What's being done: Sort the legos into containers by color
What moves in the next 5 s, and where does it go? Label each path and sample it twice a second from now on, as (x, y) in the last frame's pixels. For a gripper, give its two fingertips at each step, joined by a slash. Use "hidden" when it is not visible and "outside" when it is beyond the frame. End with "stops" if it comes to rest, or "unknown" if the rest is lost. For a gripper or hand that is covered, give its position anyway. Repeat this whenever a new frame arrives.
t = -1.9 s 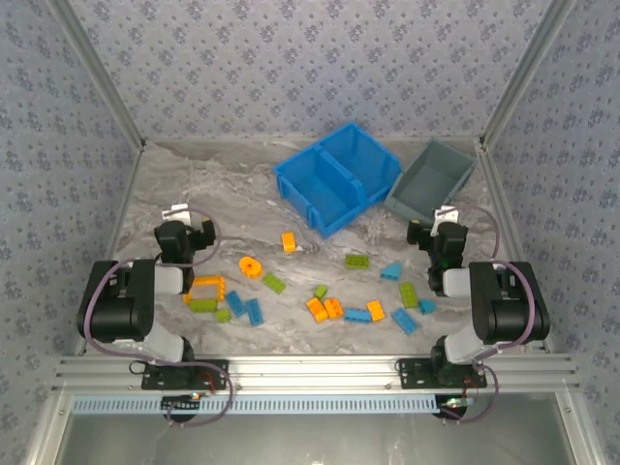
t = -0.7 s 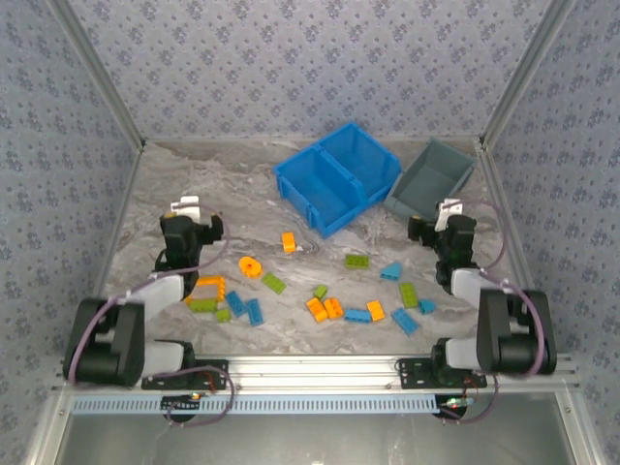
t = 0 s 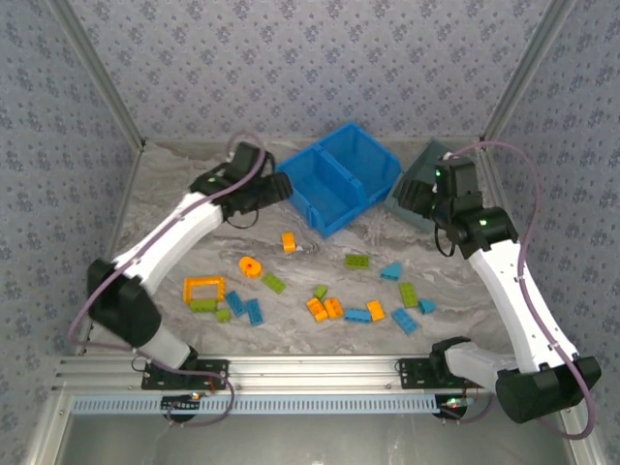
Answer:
blue two-compartment bin: (338, 179) (338, 179) (339, 180) (342, 182) (326, 182) (311, 193) (300, 199) (284, 195) (271, 193) stops
gray bin: (430, 184) (430, 184) (431, 185) (436, 188) (441, 190) (442, 193) (425, 194) (397, 194) (371, 193) (359, 189) (359, 191)
orange brick: (288, 241) (288, 241) (288, 241) (288, 241) (285, 242) (284, 250) (285, 258) (285, 262) stops
robot's left gripper: (256, 198)/(282, 187) (285, 195)/(307, 185) (293, 199)/(307, 193) (296, 199)/(303, 196) (276, 191)/(279, 190) (253, 190)/(255, 189) (252, 210)/(255, 210) (237, 184)/(240, 184) (218, 192)/(221, 191) (215, 192)/(217, 192) (212, 189)/(223, 187)
robot's right gripper: (409, 190)/(440, 200) (395, 211)/(427, 217) (395, 217)/(427, 223) (401, 222)/(432, 229) (420, 214)/(449, 224) (412, 181)/(433, 187) (411, 177)/(427, 181) (395, 182)/(399, 182) (341, 181)/(344, 181) (330, 181)/(340, 182) (344, 178)/(365, 180)

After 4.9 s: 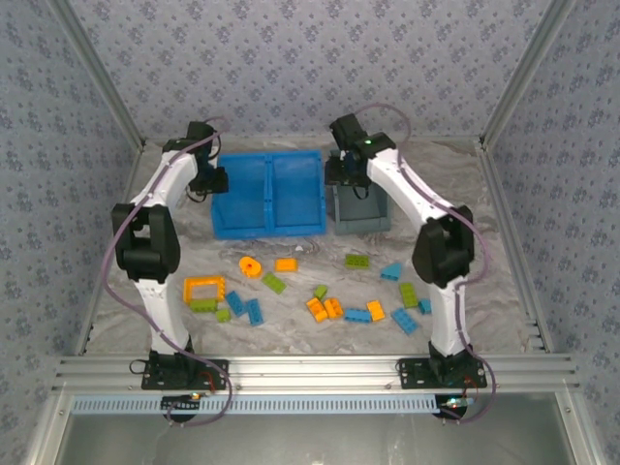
teal sloped brick: (390, 271) (390, 271) (390, 271) (390, 271) (390, 271) (390, 271) (390, 271) hidden hidden hidden (351, 214)
robot's left gripper: (213, 192)/(222, 190) (214, 185)/(227, 182) (193, 195)/(212, 185) (201, 217)/(222, 203) (252, 247)/(282, 244) (270, 276)/(301, 280) (271, 275)/(303, 279) (276, 274)/(307, 278) (271, 251)/(306, 255) (271, 243)/(307, 247) (218, 265)/(251, 254)
robot's right gripper: (333, 179)/(353, 180) (396, 215)/(420, 223) (410, 193)/(429, 200) (389, 190)/(406, 194) (398, 229)/(423, 238) (381, 267)/(406, 275) (379, 276)/(402, 280) (383, 273)/(399, 275) (354, 214)/(371, 215) (342, 213)/(362, 213) (339, 194)/(361, 194)

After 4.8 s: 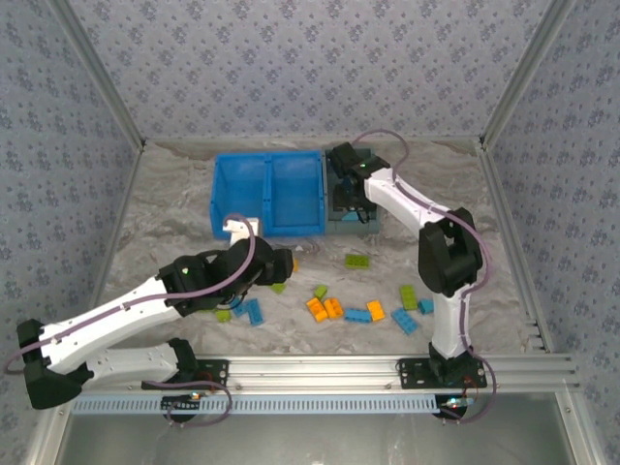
orange window frame piece: hidden hidden (203, 290) (203, 290) hidden (236, 188) (238, 187) (241, 185) (247, 197) stops
robot's left gripper: (246, 256)/(283, 255) (204, 283)/(220, 276) (214, 290)/(226, 287) (218, 290)/(223, 289) (223, 256)/(223, 256) (251, 189)/(251, 189) (253, 184)/(253, 184) (257, 182)/(257, 182) (250, 187)/(260, 186) (248, 169)/(267, 168) (325, 279)/(345, 292)
robot's right gripper: (343, 205)/(364, 205) (307, 245)/(328, 240) (289, 274)/(308, 269) (266, 291)/(283, 284) (270, 283)/(288, 276) (273, 243)/(296, 234) (252, 235)/(277, 223) (252, 235)/(277, 223) (264, 238)/(289, 228) (345, 231)/(373, 233) (397, 280)/(424, 287)

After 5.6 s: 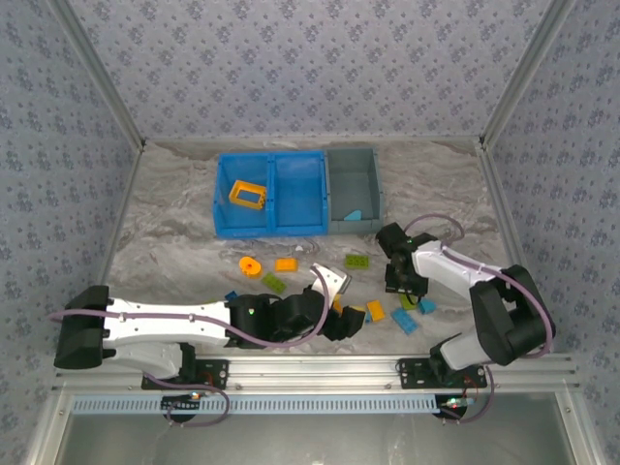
flat green brick: (408, 296) (388, 281) (323, 223) (303, 211) stops
round orange piece: (250, 266) (250, 266) hidden (250, 266) (250, 266) (250, 266) (249, 268) (246, 251) (241, 220) stops
robot's left gripper: (340, 296)/(362, 311) (331, 289)/(355, 302) (236, 245)/(267, 245) (217, 252)/(249, 252) (208, 262)/(239, 253) (229, 275)/(250, 257) (240, 278)/(257, 261) (240, 271)/(249, 262) (235, 212)/(245, 206) (234, 220)/(250, 213) (238, 202)/(264, 192)
robot's right gripper: (396, 289)/(413, 291) (396, 283)/(407, 284) (303, 207)/(313, 206) (297, 201)/(307, 201) (290, 197)/(308, 196) (289, 270)/(310, 258) (293, 276)/(315, 265) (294, 275)/(316, 265) (293, 263)/(316, 253) (329, 262)/(354, 258) (407, 276)/(433, 293)

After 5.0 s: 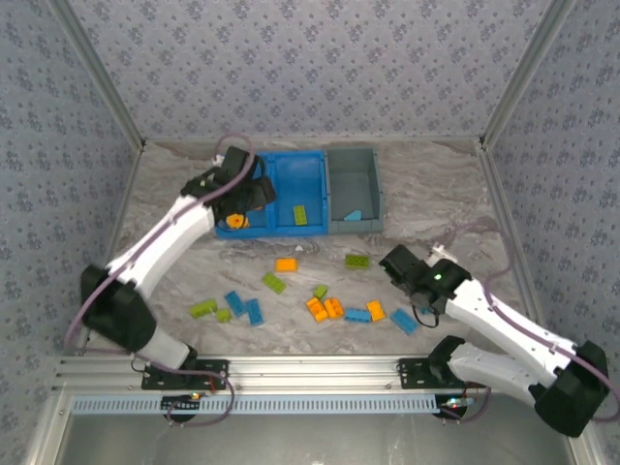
small teal brick: (426, 306) (426, 306) (425, 305) hidden hidden (341, 210) hidden hidden hidden (341, 210) (341, 210)
robot's left gripper: (239, 202)/(265, 192) (306, 269)/(331, 285) (315, 278)/(341, 298) (288, 254)/(322, 267) (278, 250)/(313, 258) (288, 250)/(322, 260) (256, 262)/(284, 251) (280, 277)/(290, 258) (282, 276)/(288, 255) (284, 273)/(288, 254) (283, 268)/(285, 260)
robot's right gripper: (408, 277)/(434, 294) (420, 294)/(434, 321) (420, 297)/(428, 313) (394, 251)/(403, 257) (347, 202)/(356, 206) (341, 204)/(357, 212) (341, 199)/(362, 204) (339, 257)/(361, 251) (337, 264)/(360, 257) (336, 271)/(359, 264) (337, 270)/(359, 263)

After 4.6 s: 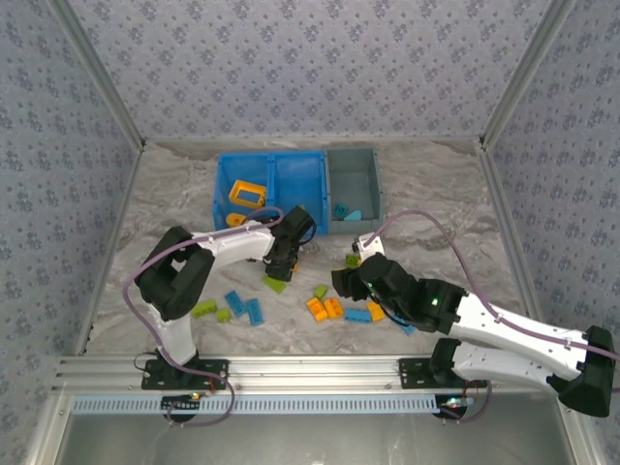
orange brick: (287, 265) (284, 262) hidden (248, 212) (250, 216) (255, 218) hidden hidden (255, 218) stops
robot's left gripper: (284, 274)/(288, 257) (281, 264)/(283, 255) (228, 232)/(233, 223) (236, 210)/(243, 203) (244, 216)/(251, 210) (238, 216)/(254, 203) (252, 208)/(280, 200) (304, 274)/(328, 289) (309, 270)/(333, 285) (313, 265)/(337, 280) (319, 280)/(341, 295)
robot's right gripper: (336, 271)/(359, 264) (337, 270)/(359, 263) (322, 265)/(344, 257) (301, 256)/(323, 247) (268, 260)/(292, 246) (275, 255)/(300, 241) (385, 284)/(413, 290) (394, 322)/(423, 327) (397, 315)/(422, 321) (395, 305)/(417, 313) (392, 310)/(407, 316)

